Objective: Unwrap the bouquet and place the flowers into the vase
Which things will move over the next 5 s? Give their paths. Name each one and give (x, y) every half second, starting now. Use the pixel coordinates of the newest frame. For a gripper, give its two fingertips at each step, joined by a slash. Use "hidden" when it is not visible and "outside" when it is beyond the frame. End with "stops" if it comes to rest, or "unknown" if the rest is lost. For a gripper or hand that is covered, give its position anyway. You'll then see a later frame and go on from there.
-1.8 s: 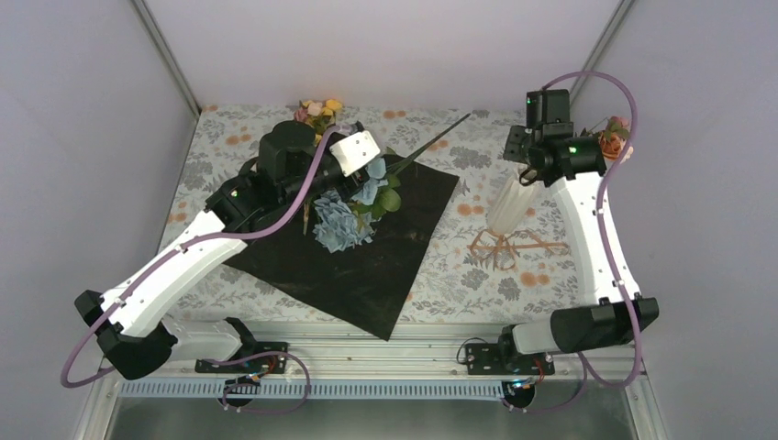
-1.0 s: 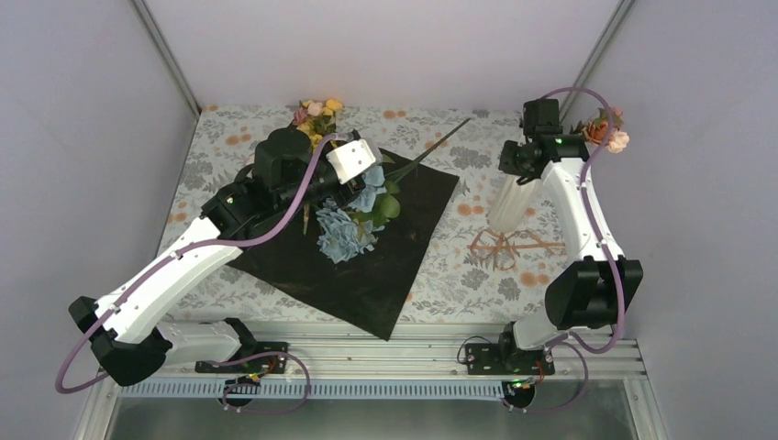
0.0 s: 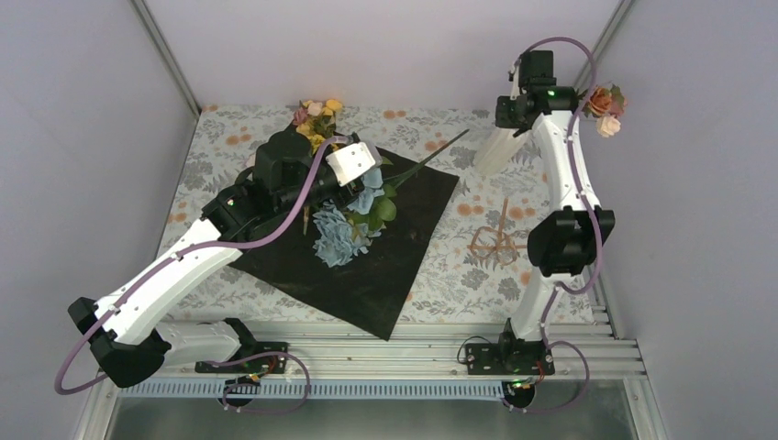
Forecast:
orange and peach rose stem: (568, 113) (550, 108) (540, 108) (539, 94) (540, 89) stops
robot's left gripper: (378, 159)/(378, 159) (379, 161)/(379, 161) (383, 165)/(383, 165) (386, 167)/(386, 167) (388, 164)/(388, 164) (384, 160)/(384, 160) (380, 138)/(380, 138) (383, 146)/(383, 146) (386, 152)/(386, 152) (389, 157)/(389, 157) (389, 158)/(389, 158)
robot's right gripper: (509, 116)/(513, 116) (493, 118)/(497, 117) (486, 118)/(490, 117) (474, 108)/(489, 107) (461, 97)/(482, 92) (413, 178)/(422, 145) (401, 204)/(403, 171) (404, 190)/(409, 164) (402, 191)/(404, 163) (396, 186)/(396, 168) (391, 177)/(391, 173)

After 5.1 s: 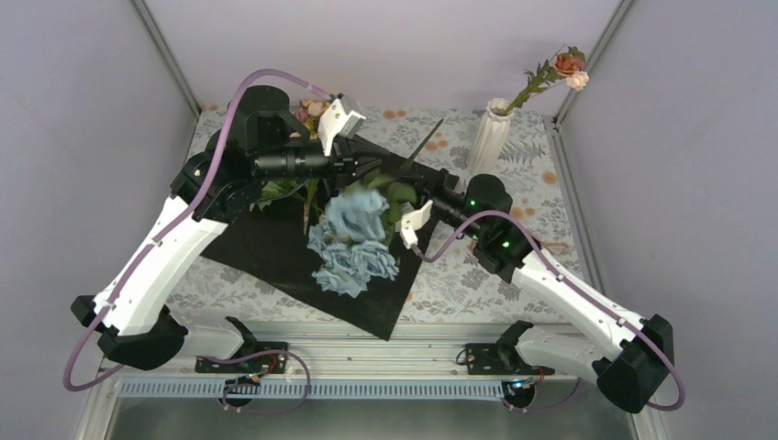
blue rose bunch: (371, 220) (355, 192) (430, 65) (475, 46) (515, 30) (530, 22) (517, 36) (517, 49) (513, 60) (508, 75) (506, 81)
robot's left gripper: (388, 155)/(389, 157) (338, 81)/(371, 115) (277, 111)/(327, 137) (306, 161)/(344, 187) (308, 162)/(346, 188) (308, 162)/(346, 188) (309, 163)/(347, 189) (310, 164)/(347, 190) (310, 164)/(347, 190) (309, 163)/(347, 189) (303, 162)/(342, 185)
robot's right gripper: (391, 175)/(391, 174) (383, 166)/(383, 165) (429, 85)/(430, 85) (487, 51)/(488, 51) (501, 51)/(502, 51) (514, 37)/(515, 37) (503, 60)/(504, 60) (505, 75)/(509, 75) (500, 85)/(515, 85) (491, 93)/(518, 95) (486, 103)/(527, 107)

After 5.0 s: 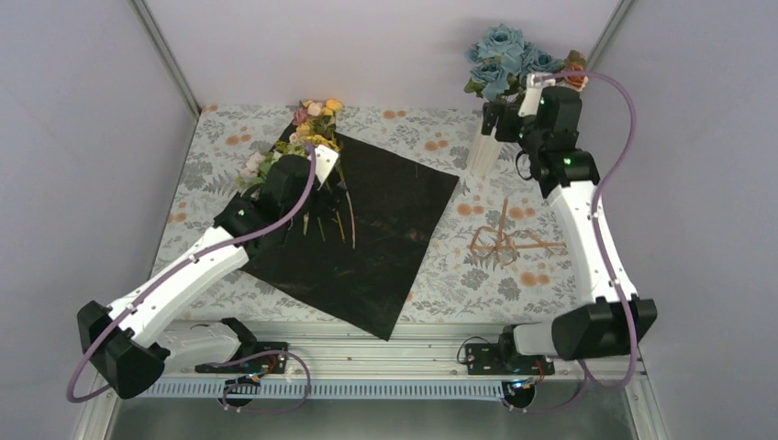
pink and cream rose stem: (331, 167) (331, 167) (331, 167) (331, 167) (331, 167) (333, 167) (350, 166) (367, 140) (393, 124) (408, 121) (414, 125)
robot's left gripper: (302, 161)/(341, 183) (321, 143)/(346, 152) (345, 168)/(353, 169) (343, 173)/(350, 173) (338, 175)/(349, 175) (342, 176)/(350, 176) (354, 173)/(355, 173) (369, 154)/(369, 154) (394, 146)/(395, 146) (402, 160)/(402, 160) (404, 165)/(406, 168)
robot's right gripper: (484, 106)/(525, 109) (471, 130)/(506, 132) (451, 138)/(484, 137) (448, 140)/(482, 139) (448, 141)/(482, 138) (448, 140)/(482, 138) (448, 141)/(481, 138) (441, 143)/(473, 140) (420, 136)/(438, 135) (401, 136)/(416, 135) (407, 133)/(409, 133)

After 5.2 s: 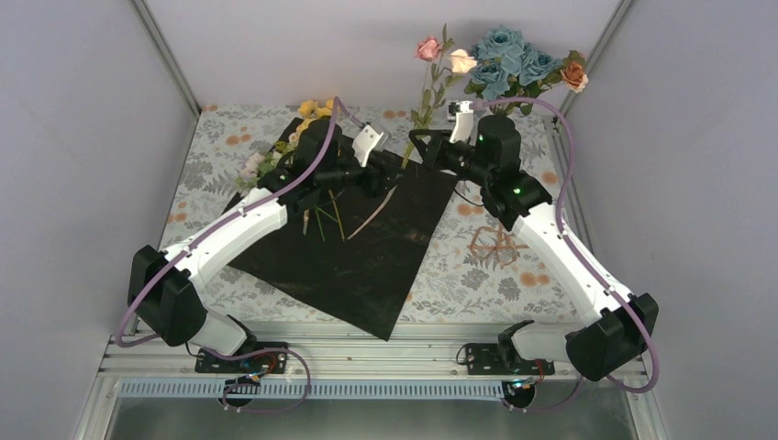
pink and cream rose stem: (417, 126) (476, 77) (517, 43) hidden (520, 41) (531, 43) (531, 40) (524, 36) (505, 40) (504, 40) (525, 34)
robot's left gripper: (394, 159)/(408, 174) (353, 149)/(385, 171) (309, 159)/(347, 182) (305, 168)/(342, 192) stops
robot's right gripper: (411, 133)/(412, 133) (471, 85)/(472, 85) (521, 31)/(522, 31) (537, 20)/(538, 20) (527, 45)/(528, 45) (528, 55)/(529, 55) (530, 52)/(533, 52) (521, 46)/(523, 47) (506, 46)/(509, 46) (482, 63)/(483, 62) (521, 48)/(522, 48)

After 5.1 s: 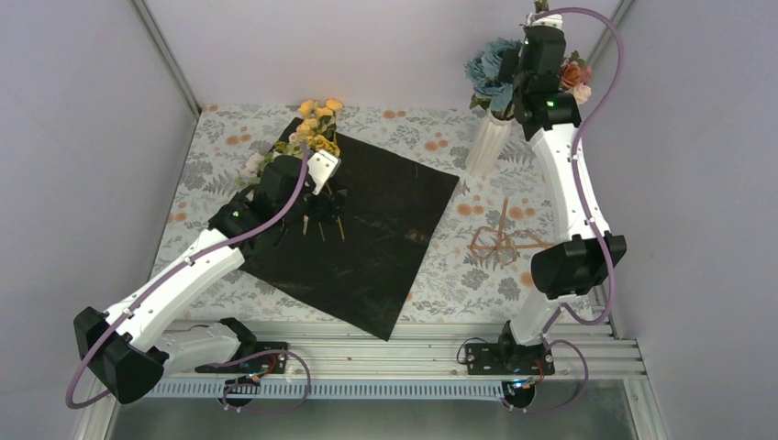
pink and cream rose stem: (531, 33) (547, 30) (514, 36) (482, 59) (484, 58) (487, 56) (490, 54) (508, 43) (522, 39) (513, 55) (475, 89)
robot's left gripper: (309, 168)/(346, 192) (310, 169)/(346, 192) (310, 169)/(346, 193) (310, 169)/(346, 193) (312, 170)/(347, 194) (312, 170)/(348, 194) (313, 170)/(348, 194) (314, 171)/(349, 195) (318, 162)/(354, 186) (361, 122)/(385, 147) (412, 136)/(420, 160)
robot's right gripper: (529, 50)/(530, 50) (556, 39)/(557, 39) (510, 45)/(511, 45) (482, 68)/(483, 67) (486, 60)/(487, 59) (506, 43)/(507, 42) (490, 59)/(490, 59) (511, 33)/(511, 32) (524, 26)/(525, 26) (511, 58)/(512, 57) (460, 97)/(461, 96)

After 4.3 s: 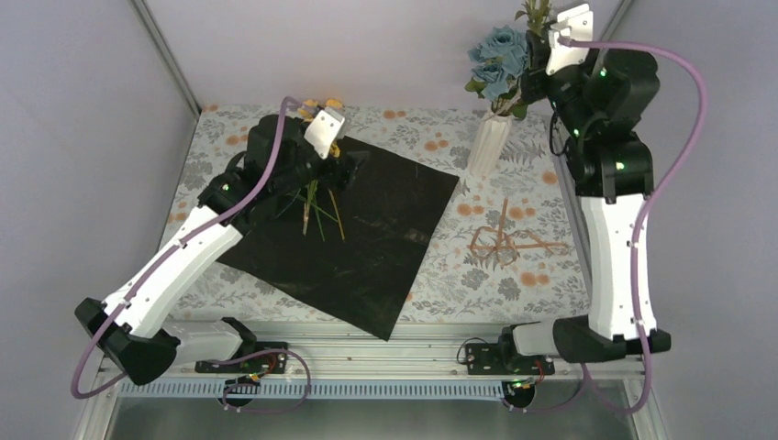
pink and cream rose stem: (529, 43) (481, 82) (477, 92) (484, 96) (505, 87) (523, 70) (530, 47) (528, 39) (523, 39) (518, 44) (513, 60)
robot's left gripper: (339, 132)/(370, 154) (400, 125)/(412, 153) (417, 160)/(418, 165) (399, 189)/(399, 189) (396, 170)/(396, 171) (388, 149)/(401, 179) (355, 147)/(381, 185) (322, 163)/(353, 199) stops
robot's right gripper: (529, 33)/(530, 33) (469, 89)/(470, 89) (465, 97)/(465, 96) (472, 98)/(472, 97) (490, 103)/(490, 103) (518, 55)/(518, 55) (538, 36)/(539, 36) (534, 22)/(535, 22) (544, 4)/(545, 4) (517, 39)/(518, 39) (507, 72)/(508, 72)

